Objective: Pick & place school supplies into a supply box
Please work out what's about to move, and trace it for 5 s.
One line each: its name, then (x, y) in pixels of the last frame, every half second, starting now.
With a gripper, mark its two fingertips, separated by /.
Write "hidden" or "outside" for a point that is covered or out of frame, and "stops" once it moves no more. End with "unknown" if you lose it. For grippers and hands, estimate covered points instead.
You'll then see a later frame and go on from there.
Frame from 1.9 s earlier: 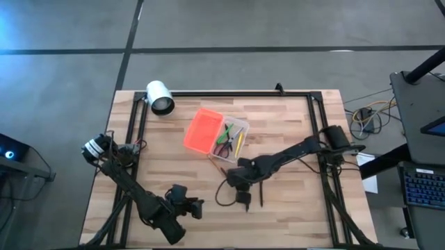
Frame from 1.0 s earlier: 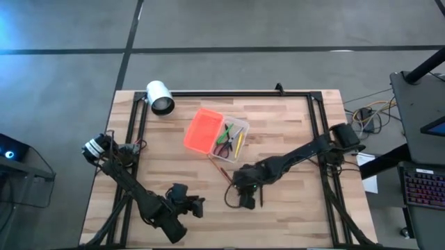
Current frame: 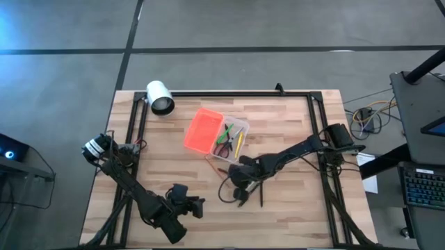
robot's right gripper: (233, 183)/(233, 181) (229, 188)/(229, 188) (229, 190)/(229, 190) (229, 189)/(229, 189) (230, 189)/(230, 189) (230, 187)/(230, 187) (229, 188)/(229, 188) (228, 186)/(228, 185) (230, 185)/(230, 185) (232, 181)/(232, 181) (232, 181)/(232, 181)

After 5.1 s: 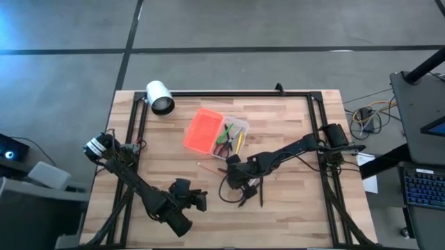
robot's left gripper: (202, 192)/(207, 193) (204, 180)/(209, 180) (207, 171)/(210, 176) (201, 168)/(202, 174) (199, 167)/(199, 173) (201, 170)/(200, 176) (200, 171)/(200, 177) (197, 171)/(196, 176) (198, 173)/(198, 174) (199, 174)/(199, 175) (215, 156)/(215, 156)
robot's right gripper: (232, 181)/(232, 181) (232, 181)/(232, 181) (232, 181)/(232, 181) (232, 181)/(232, 181) (232, 180)/(232, 180) (231, 180)/(231, 180) (231, 180)/(231, 180) (231, 180)/(231, 180) (231, 180)/(231, 180) (227, 160)/(227, 160) (250, 120)/(250, 120)

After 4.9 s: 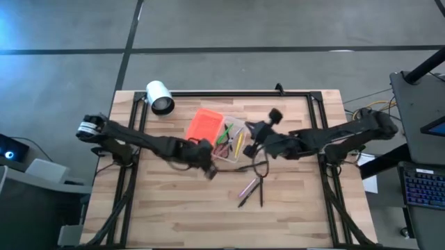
black pen: (253, 165) (253, 165) (253, 165) (253, 165) (253, 166) (253, 168) hidden hidden (226, 137) stops
robot's left gripper: (213, 162)/(213, 162) (221, 151)/(221, 151) (218, 149)/(221, 151) (209, 171)/(213, 175) (201, 182)/(205, 185) (198, 182)/(202, 184) (198, 181)/(202, 184) (198, 181)/(202, 184) (198, 180)/(202, 183) (199, 180)/(202, 184) (199, 182)/(202, 187)
robot's right gripper: (246, 122)/(246, 122) (257, 122)/(257, 122) (257, 140)/(257, 140) (263, 166)/(263, 164) (258, 171)/(256, 164) (257, 166)/(257, 166) (245, 144)/(245, 143) (232, 137)/(231, 135) (248, 148)/(246, 140) (270, 192)/(263, 187) (261, 198)/(254, 194)

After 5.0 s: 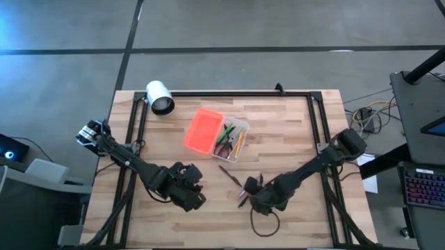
slim black pen: (261, 190) (261, 190) hidden (236, 140) (234, 135) hidden hidden (230, 142) stops
robot's right gripper: (261, 198)/(254, 194) (263, 193)/(261, 191) (252, 180)/(252, 180) (230, 137)/(232, 135) (237, 130)/(241, 126) (236, 151)/(238, 148) (232, 148)/(234, 143) (235, 178)/(237, 174) (230, 180)/(233, 174) (240, 178)/(240, 177) (225, 147)/(225, 147)

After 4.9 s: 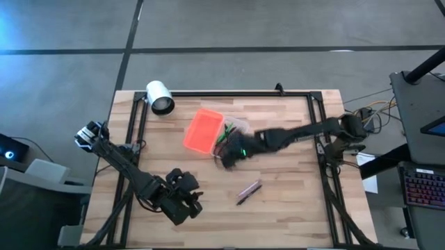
light purple pen: (249, 189) (249, 189) (249, 189) (249, 189) (249, 189) (248, 190) (248, 191) hidden hidden (235, 142) (235, 142)
robot's left gripper: (200, 188)/(202, 193) (201, 189)/(204, 194) (201, 188)/(204, 192) (211, 187)/(214, 191) (222, 185)/(225, 189) (221, 189)/(224, 193) (218, 189)/(221, 192) (217, 190)/(220, 193) (217, 192)/(220, 196) stops
robot's right gripper: (228, 157)/(228, 156) (229, 143)/(233, 143) (252, 179)/(251, 171) (261, 188)/(260, 181) (259, 188)/(257, 181) (251, 191)/(249, 184) (250, 190)/(250, 187) (242, 172)/(242, 171) (233, 136)/(233, 135) (239, 140)/(237, 133) (253, 192)/(250, 185)

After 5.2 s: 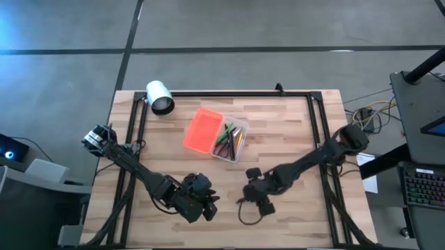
black click pen: (251, 197) (250, 194) hidden hidden hidden hidden hidden hidden (236, 145) stops
robot's left gripper: (216, 193)/(219, 197) (215, 193)/(218, 197) (216, 191)/(219, 195) (217, 189)/(220, 193) (218, 189)/(221, 193) (219, 185)/(223, 189) (220, 187)/(223, 191) (220, 185)/(223, 188) (235, 177)/(237, 180) (213, 164)/(214, 169) (199, 160)/(198, 164)
robot's right gripper: (252, 200)/(249, 193) (248, 195)/(247, 191) (243, 163)/(243, 163) (230, 130)/(232, 130) (231, 130)/(235, 125) (232, 142)/(235, 137) (222, 144)/(225, 139) (238, 127)/(240, 122) (278, 130)/(280, 125) (288, 131)/(289, 127) (271, 133)/(271, 130)

